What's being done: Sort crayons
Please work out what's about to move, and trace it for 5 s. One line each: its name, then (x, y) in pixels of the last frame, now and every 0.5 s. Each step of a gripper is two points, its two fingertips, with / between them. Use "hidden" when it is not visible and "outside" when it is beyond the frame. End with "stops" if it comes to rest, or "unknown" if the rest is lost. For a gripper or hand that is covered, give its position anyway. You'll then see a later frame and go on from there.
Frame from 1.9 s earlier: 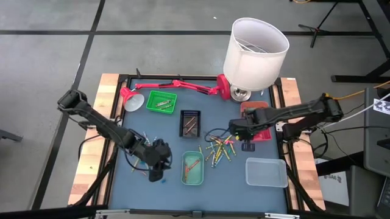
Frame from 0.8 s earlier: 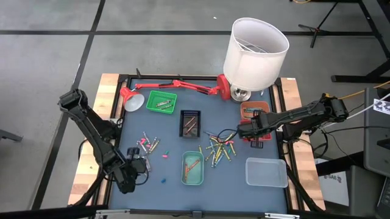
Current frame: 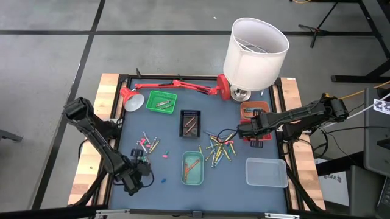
robot's left gripper: (143, 169)/(142, 173) (143, 170)/(142, 174) (145, 171)/(143, 175) (145, 172)/(144, 173) (153, 179)/(153, 179) (171, 169)/(171, 169) (190, 142)/(190, 142) (195, 120)/(196, 120) (194, 115)/(196, 118) stops
robot's right gripper: (254, 132)/(255, 126) (254, 132)/(255, 126) (254, 132)/(255, 126) (255, 132)/(256, 126) (249, 132)/(250, 126) (234, 133)/(235, 127) (233, 133)/(233, 127) (233, 133)/(233, 127) (231, 135)/(230, 129) (230, 138)/(228, 133) (231, 137)/(229, 132)

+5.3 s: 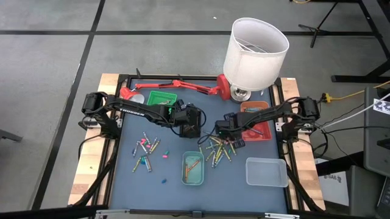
robot's left gripper: (195, 115)/(196, 118) (195, 115)/(196, 118) (195, 115)/(196, 118) (195, 115)/(196, 118) (195, 117)/(197, 121) (195, 122)/(197, 126) (196, 128)/(197, 131) (191, 143)/(191, 147) (174, 149)/(174, 153) (160, 144)/(162, 147) (158, 141)/(160, 143)
robot's right gripper: (232, 135)/(231, 130) (232, 133)/(232, 132) (235, 133)/(234, 132) (232, 131)/(231, 130) (235, 139)/(235, 137) (247, 149)/(247, 147) (256, 164)/(256, 162) (262, 171)/(262, 169) (265, 164)/(265, 163) stops

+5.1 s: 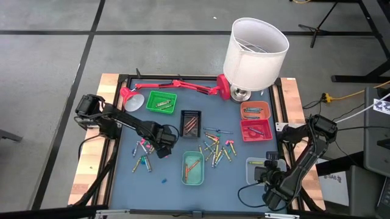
yellow crayon: (155, 146) (155, 146) (156, 144) hidden hidden hidden hidden (208, 153) (208, 153) (208, 153) (222, 157)
robot's left gripper: (158, 140)/(159, 143) (159, 143)/(160, 144) (161, 144)/(161, 144) (174, 152)/(174, 152) (200, 153)/(200, 153) (210, 152)/(210, 152) (211, 152)/(211, 152) (211, 151)/(211, 152) (212, 150)/(212, 151) (212, 150)/(212, 150) (211, 147)/(211, 154)
robot's right gripper: (265, 167)/(265, 163) (266, 166)/(266, 162) (250, 158)/(250, 154) (234, 155)/(234, 150) (222, 148)/(223, 143) (209, 153)/(209, 148) (206, 154)/(205, 149) (206, 157)/(205, 152) (206, 157)/(205, 152) (205, 154)/(205, 154) (212, 157)/(212, 156)

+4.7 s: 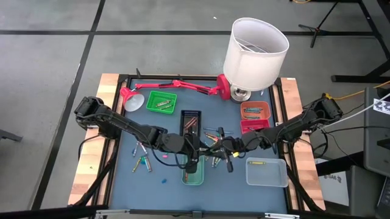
yellow crayon: (208, 153) (231, 160) (249, 165) (253, 167) (253, 170) (250, 176) stops
robot's left gripper: (212, 148)/(212, 151) (211, 148)/(211, 155) (208, 149)/(208, 155) (190, 155)/(190, 159) (170, 150)/(171, 153) (161, 141)/(162, 144) (156, 142)/(157, 144) (157, 142)/(158, 144) (157, 142)/(158, 143) (166, 142)/(166, 142) (175, 135)/(175, 135)
robot's right gripper: (206, 155)/(205, 154) (224, 159)/(224, 158) (254, 165)/(254, 164) (259, 166)/(259, 165) (259, 166)/(259, 162) (255, 162)/(255, 159) (255, 162)/(255, 159) (244, 165)/(243, 162) (231, 153)/(231, 149) (228, 144)/(229, 140) (226, 146)/(227, 142)

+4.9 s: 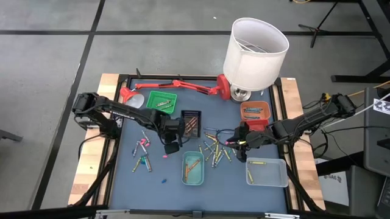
robot's left gripper: (174, 138)/(175, 139) (174, 113)/(174, 114) (167, 94)/(167, 95) (165, 91)/(167, 94) (167, 90)/(170, 93) (169, 91)/(171, 94) (174, 101)/(176, 104) (179, 121)/(180, 125) (176, 137)/(177, 141) (169, 149)/(169, 153) (155, 154)/(157, 157)
robot's right gripper: (226, 145)/(227, 141) (225, 147)/(226, 143) (224, 141)/(225, 137) (223, 131)/(224, 127) (221, 132)/(222, 128) (223, 133)/(223, 129) (223, 134)/(223, 131) (223, 133)/(223, 133) (223, 133)/(223, 133) (226, 135)/(226, 135) (232, 135)/(232, 134)

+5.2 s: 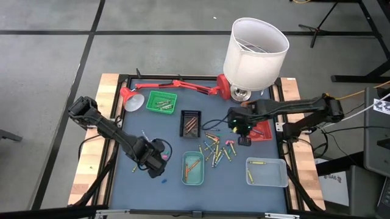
robot's left gripper: (151, 157)/(153, 160) (144, 164)/(147, 167) (143, 169)/(146, 171) (145, 168)/(148, 169) (145, 168)/(149, 168) (145, 167)/(149, 167) (145, 167)/(148, 168) (145, 168)/(148, 169) (147, 168)/(147, 168) (157, 161)/(157, 161) (177, 150)/(177, 150)
robot's right gripper: (237, 133)/(237, 132) (249, 128)/(249, 127) (258, 133)/(258, 132) (259, 133)/(259, 133) (259, 134)/(259, 133) (259, 135)/(259, 131) (259, 136)/(259, 130) (259, 136)/(259, 130) (258, 136)/(259, 130) (237, 134)/(238, 129) (217, 128)/(216, 122)

